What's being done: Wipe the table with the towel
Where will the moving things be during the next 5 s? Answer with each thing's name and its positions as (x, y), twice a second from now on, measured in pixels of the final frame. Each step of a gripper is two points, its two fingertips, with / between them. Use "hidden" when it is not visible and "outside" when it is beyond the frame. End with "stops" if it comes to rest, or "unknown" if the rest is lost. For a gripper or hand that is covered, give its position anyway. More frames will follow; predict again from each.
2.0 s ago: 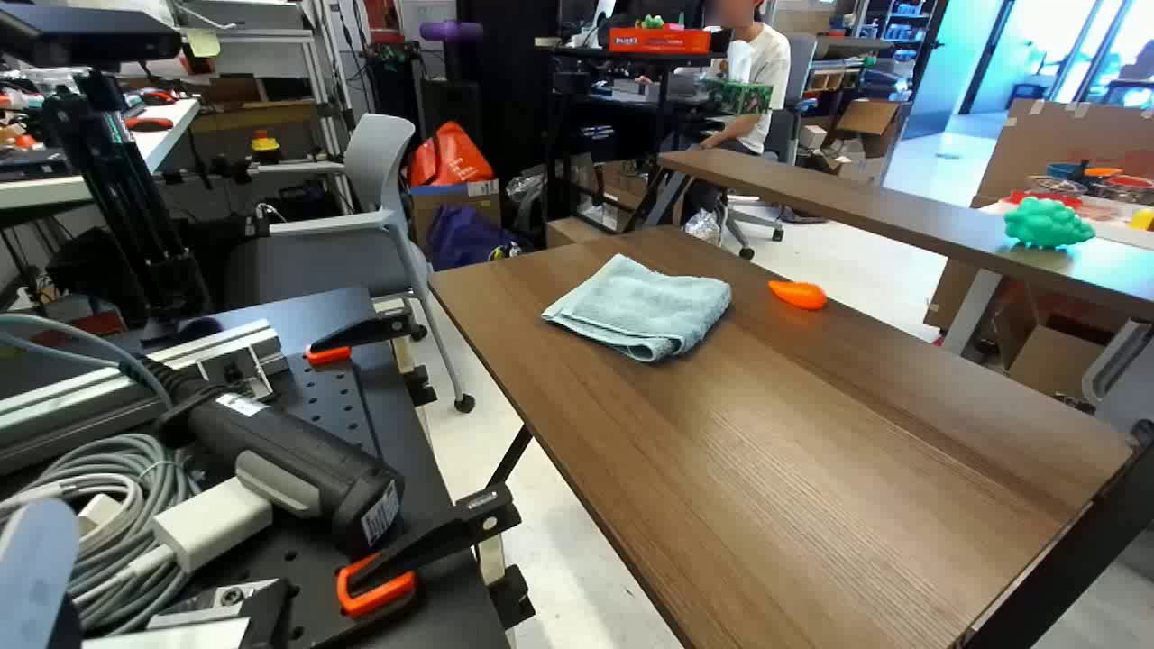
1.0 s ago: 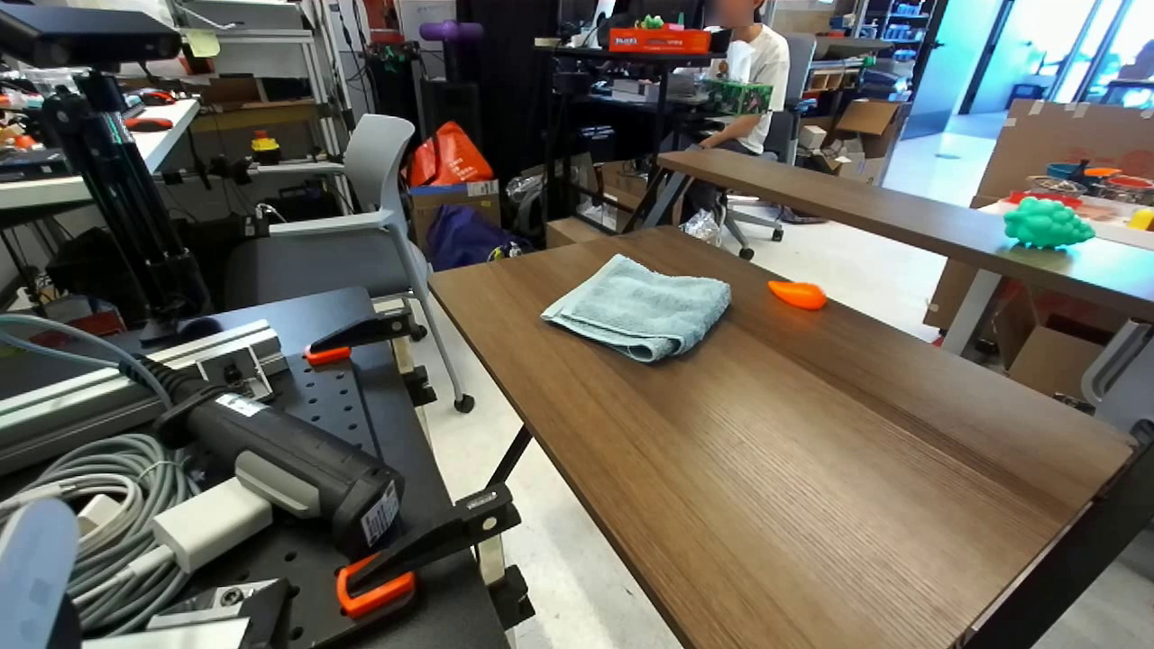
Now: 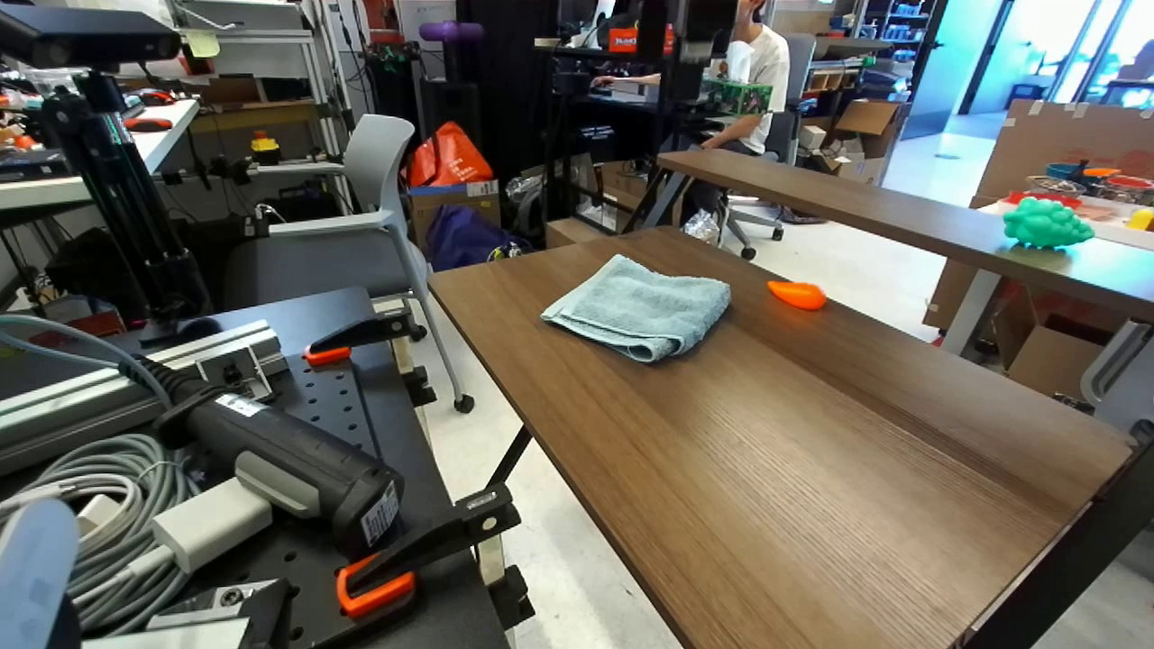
light blue towel: (640, 306) (640, 306) (640, 306) (640, 306) (640, 306) (640, 306) (642, 306) (671, 313) (703, 323) (664, 316) (642, 304)
gripper: (683, 97)/(651, 60) (640, 195)/(611, 157) (632, 219)/(608, 178) (666, 270)/(648, 226) (670, 278)/(657, 234) (658, 328)/(654, 286) (653, 338)/(651, 301) (683, 349)/(687, 309) (707, 361)/(716, 320) (680, 353)/(684, 315) (610, 321)/(609, 292)

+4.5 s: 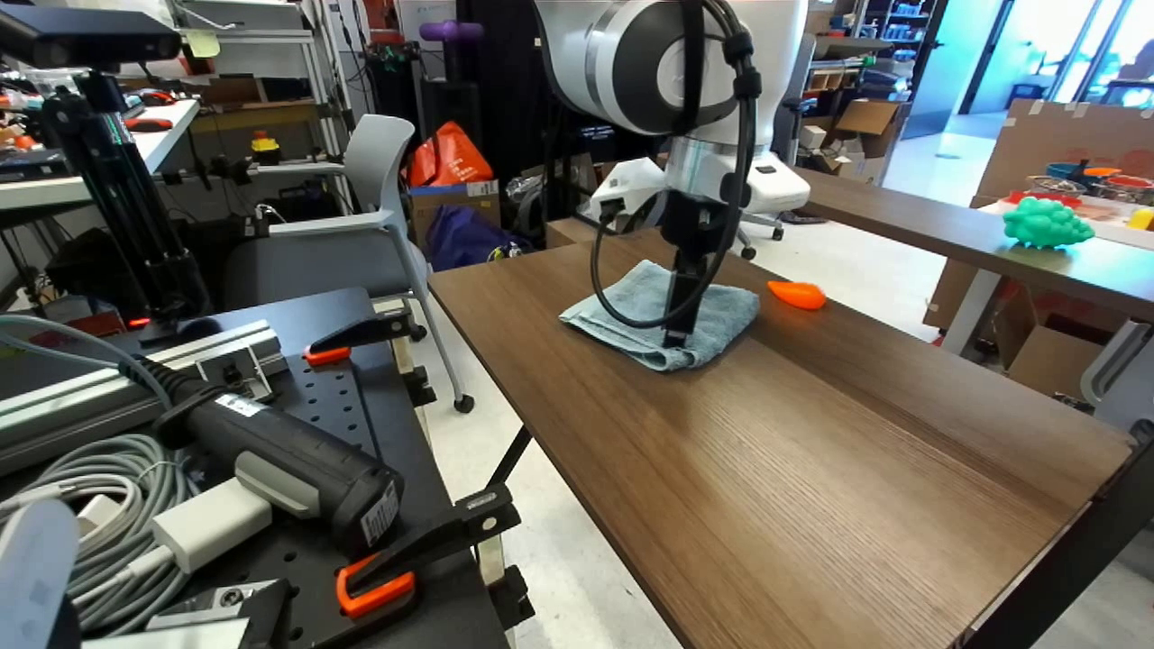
light blue towel: (662, 315) (641, 303) (620, 290) (620, 281) (624, 272) (631, 261) (665, 265) (640, 272) (562, 271) (547, 278) (563, 285)
gripper: (673, 351)/(677, 314) (610, 320)/(608, 291) (632, 318)/(629, 291) (682, 327)/(686, 296) (677, 318)/(683, 288) (633, 277)/(630, 252) (687, 292)/(686, 264) (669, 293)/(663, 265) (579, 285)/(561, 259) (587, 323)/(574, 292) (614, 330)/(610, 295)

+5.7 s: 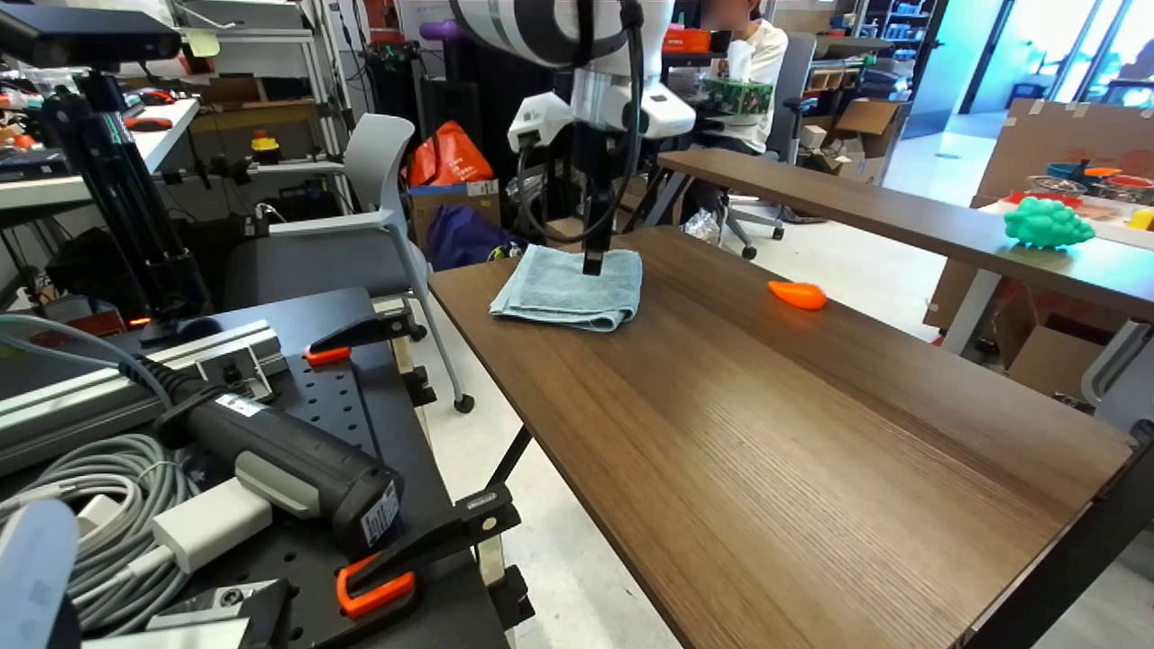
light blue towel: (568, 287) (567, 287) (596, 302) (614, 313) (637, 323) (743, 380) (837, 407) (915, 418) (939, 395) (849, 341) (766, 360)
gripper: (592, 272)/(590, 241) (567, 310)/(570, 281) (590, 326)/(599, 295) (608, 338)/(620, 306) (621, 345)/(638, 313) (710, 415)/(746, 379) (804, 462)/(864, 431) (858, 438)/(933, 410) (889, 418)/(968, 389) (807, 363)/(861, 327) (734, 370)/(779, 331)

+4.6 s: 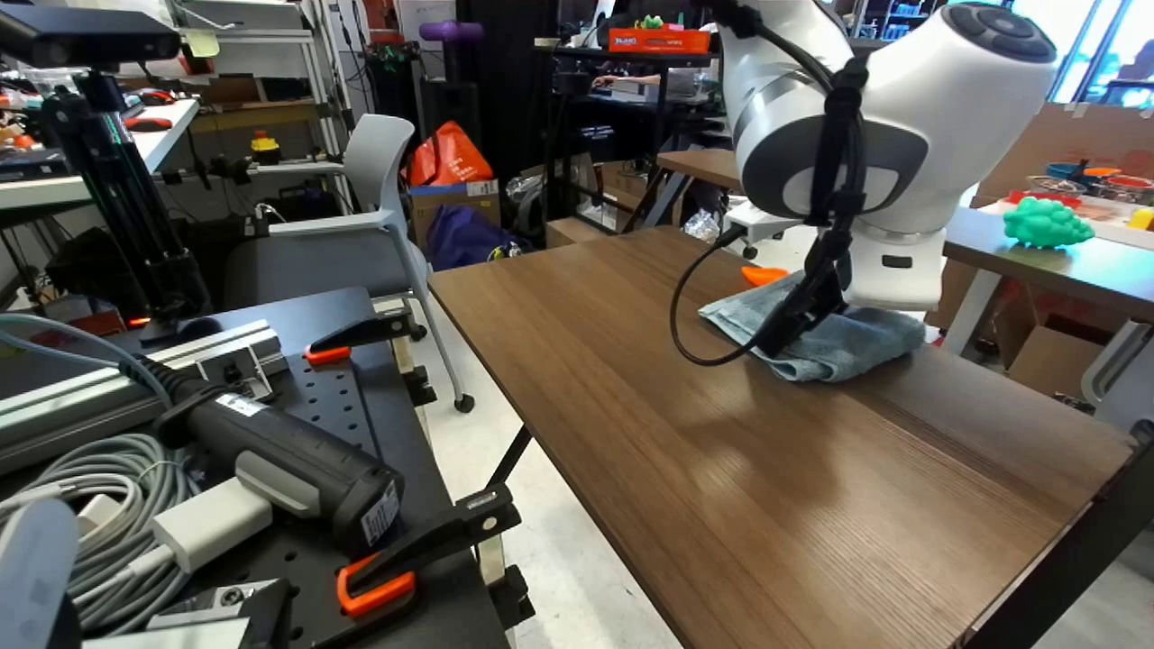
light blue towel: (815, 328) (754, 368) (682, 414) (660, 451) (767, 499) (842, 540) (791, 498) (680, 394) (717, 373) (766, 382) (688, 342)
gripper: (780, 355)/(830, 319) (728, 379)/(773, 339) (654, 433)/(693, 380) (605, 454)/(650, 406) (721, 509)/(783, 473) (799, 567)/(890, 546) (718, 533)/(791, 500) (645, 425)/(688, 389) (681, 397)/(722, 361) (753, 423)/(805, 385) (662, 357)/(691, 323)

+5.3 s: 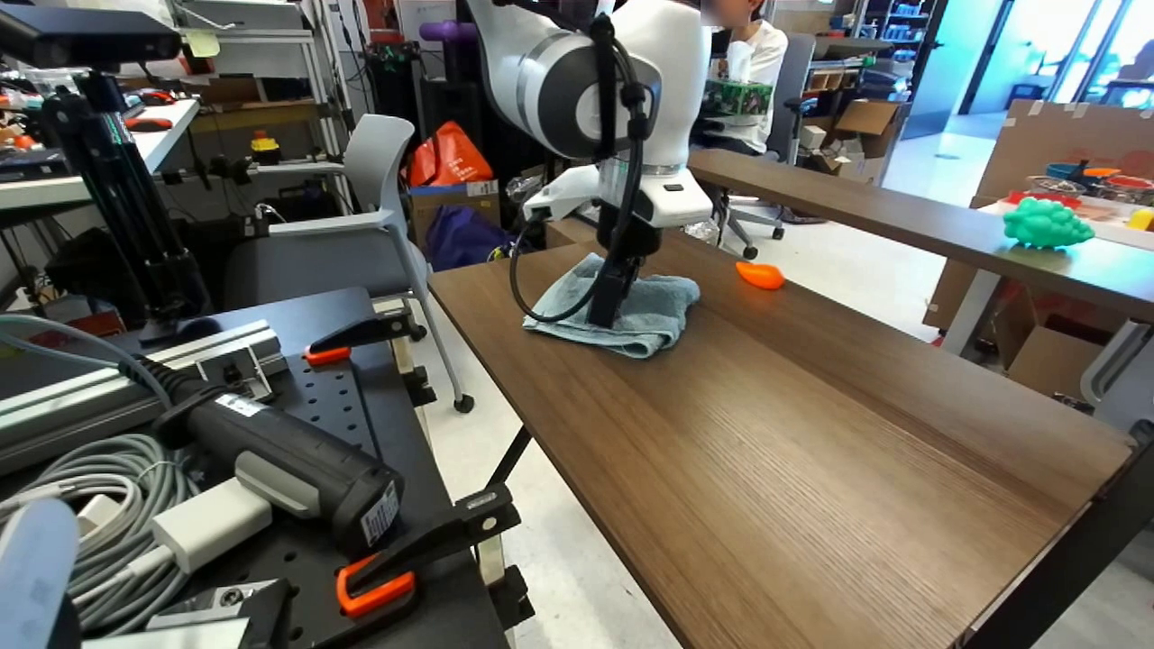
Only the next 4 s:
light blue towel: (615, 306) (573, 298) (618, 278) (618, 285) (618, 292) (611, 346) (645, 407) (709, 441) (750, 452)
gripper: (606, 340)/(622, 306) (566, 331)/(573, 298) (617, 304)/(624, 273) (672, 304)/(680, 271) (618, 321)/(615, 288) (583, 358)/(575, 318) (638, 447)/(651, 394) (691, 483)/(729, 428) (734, 406)/(787, 342)

